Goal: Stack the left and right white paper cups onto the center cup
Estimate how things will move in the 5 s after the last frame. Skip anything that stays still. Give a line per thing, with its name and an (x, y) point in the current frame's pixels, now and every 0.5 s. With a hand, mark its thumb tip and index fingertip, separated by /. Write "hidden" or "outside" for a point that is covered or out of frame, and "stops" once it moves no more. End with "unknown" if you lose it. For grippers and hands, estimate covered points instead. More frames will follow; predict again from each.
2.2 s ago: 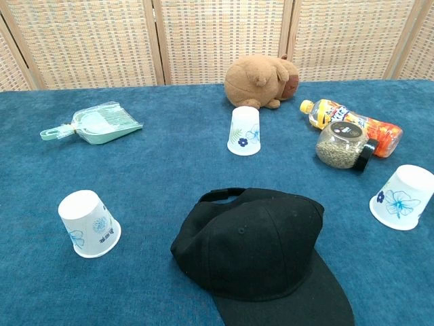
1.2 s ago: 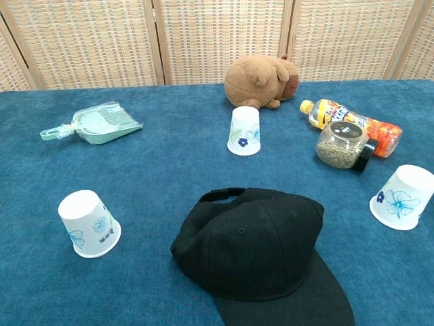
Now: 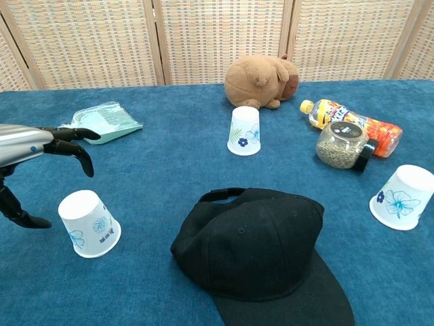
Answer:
white paper cup with blue flowers: (89, 224) (91, 224) (99, 206) (134, 149) (191, 101) (229, 98) (256, 102) (255, 98) (249, 117) (246, 130) (246, 130)
white paper cup with flowers and green leaf: (244, 131) (244, 131) (244, 131) (244, 131) (244, 131) (247, 131) (253, 130) (251, 131) (247, 133) stops
left robot hand: (51, 225)/(92, 177) (67, 227)/(97, 188) (82, 208)/(104, 176) (120, 151)/(136, 118) (182, 102)/(193, 72) (221, 99)/(230, 72) (248, 103)/(254, 77) (246, 99)/(255, 73) (243, 105)/(257, 61) (190, 110)/(204, 47) (78, 132)/(93, 55)

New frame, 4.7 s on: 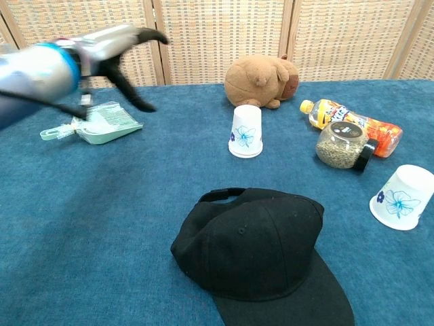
white paper cup with blue flowers: (403, 197) (403, 197) (403, 197) (403, 197) (403, 197) (403, 199) (398, 178) (351, 101) (282, 88) (264, 95) (250, 110)
left robot hand: (155, 110)/(167, 43) (26, 147)/(43, 63) outside outside outside outside outside outside outside outside outside
right robot hand: outside outside outside (433, 183)/(414, 137) (429, 198)/(402, 152) (420, 204)/(403, 168) (412, 183)/(399, 147) (365, 105)/(355, 66) (293, 91)/(284, 54) (272, 97)/(264, 65) (261, 105)/(252, 74)

